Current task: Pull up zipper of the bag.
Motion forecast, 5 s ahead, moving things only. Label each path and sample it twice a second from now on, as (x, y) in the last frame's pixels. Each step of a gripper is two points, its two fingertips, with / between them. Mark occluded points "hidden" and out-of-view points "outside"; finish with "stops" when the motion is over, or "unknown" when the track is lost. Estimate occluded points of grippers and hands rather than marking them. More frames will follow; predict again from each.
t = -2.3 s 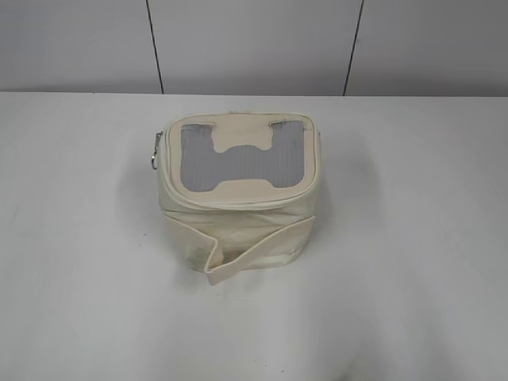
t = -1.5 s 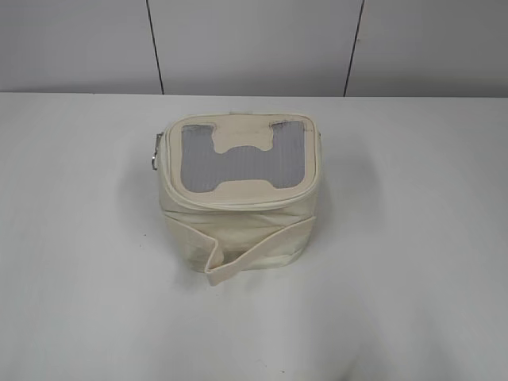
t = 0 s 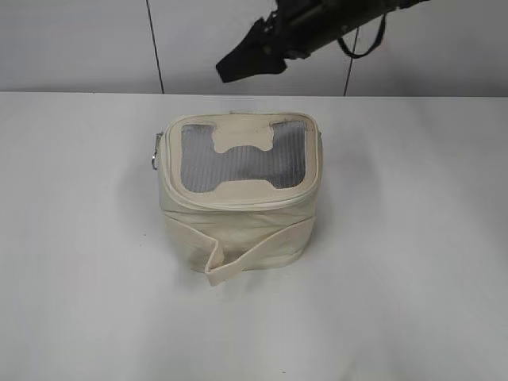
metal ring zipper pull: (156, 152) (156, 152) (153, 151) (153, 151) (153, 150) (153, 149) (153, 148) (155, 170) (157, 191) (163, 217) (184, 229)
robot's left gripper: outside outside (16, 135)/(30, 139) (104, 152)/(114, 164) (124, 159)/(141, 178) (136, 152)/(153, 168) (150, 149)/(157, 156) (156, 165)/(156, 165) (127, 177)/(127, 177) (161, 232)/(161, 232) (197, 253)/(197, 253)
robot's right gripper: (223, 70)/(236, 60) (203, 122)/(215, 114) (210, 125)/(211, 124) (210, 125)/(211, 124) (210, 125)/(211, 124) (210, 125)/(211, 124) (210, 125)/(211, 124) (210, 125)/(211, 124) (207, 126)/(208, 126) (203, 129)/(205, 129) (207, 126)/(209, 127)

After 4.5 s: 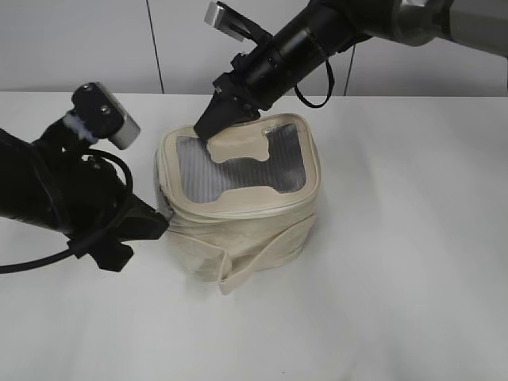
metal ring zipper pull: (164, 219) (185, 229) (210, 234) (222, 228) (214, 230) stops
robot's left gripper: (162, 233)/(162, 233) (198, 256)/(198, 256) (206, 264)/(206, 265) (234, 256)/(236, 259) (160, 151)/(178, 163) (249, 76)/(256, 82) (272, 103)/(278, 116) (272, 129)/(274, 131) stops
robot's right gripper: (204, 129)/(205, 129) (207, 126)/(209, 127) (208, 124)/(210, 125) (209, 117)/(215, 119) (289, 47)/(310, 56) (338, 115)/(360, 118) (338, 146)/(359, 144) (337, 148)/(358, 146) (327, 164)/(346, 159) (306, 170)/(324, 163) (310, 160)/(327, 155)

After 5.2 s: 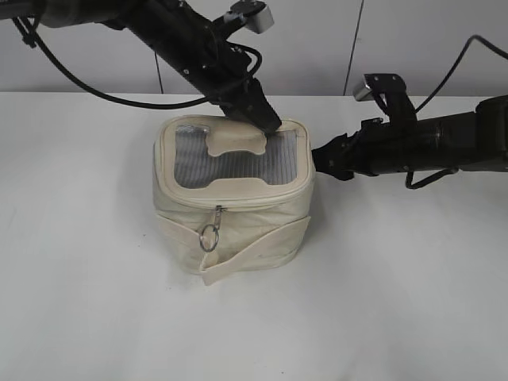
metal ring zipper pull: hidden hidden hidden hidden hidden hidden hidden (318, 174) (323, 211) (280, 218) (237, 224)
robot's left gripper: (272, 129)/(273, 131) (271, 129)/(272, 131) (271, 129)/(272, 131) (271, 129)/(272, 131) (271, 129)/(272, 131) (271, 129)/(272, 131) (271, 129)/(272, 130) (272, 129)/(273, 130) (273, 127)/(274, 128) (272, 128)/(273, 129) (231, 77)/(242, 80)
robot's right gripper: (307, 160)/(324, 154) (322, 185)/(338, 180) (303, 174)/(319, 169) (303, 173)/(319, 167) (302, 160)/(319, 155) (301, 164)/(317, 159) (301, 161)/(303, 160) (319, 181)/(319, 181) (331, 227)/(332, 227) (196, 246)/(197, 245) (293, 238)/(325, 230)

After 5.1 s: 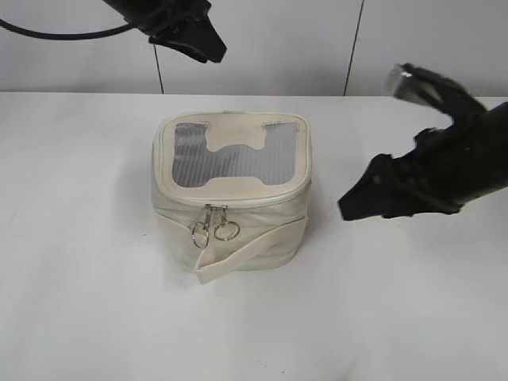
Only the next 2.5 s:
robot's left gripper: (214, 57)/(226, 59) (77, 125)/(95, 128) outside stops
robot's right gripper: (335, 215)/(368, 213) (429, 236)/(468, 235) outside outside stops

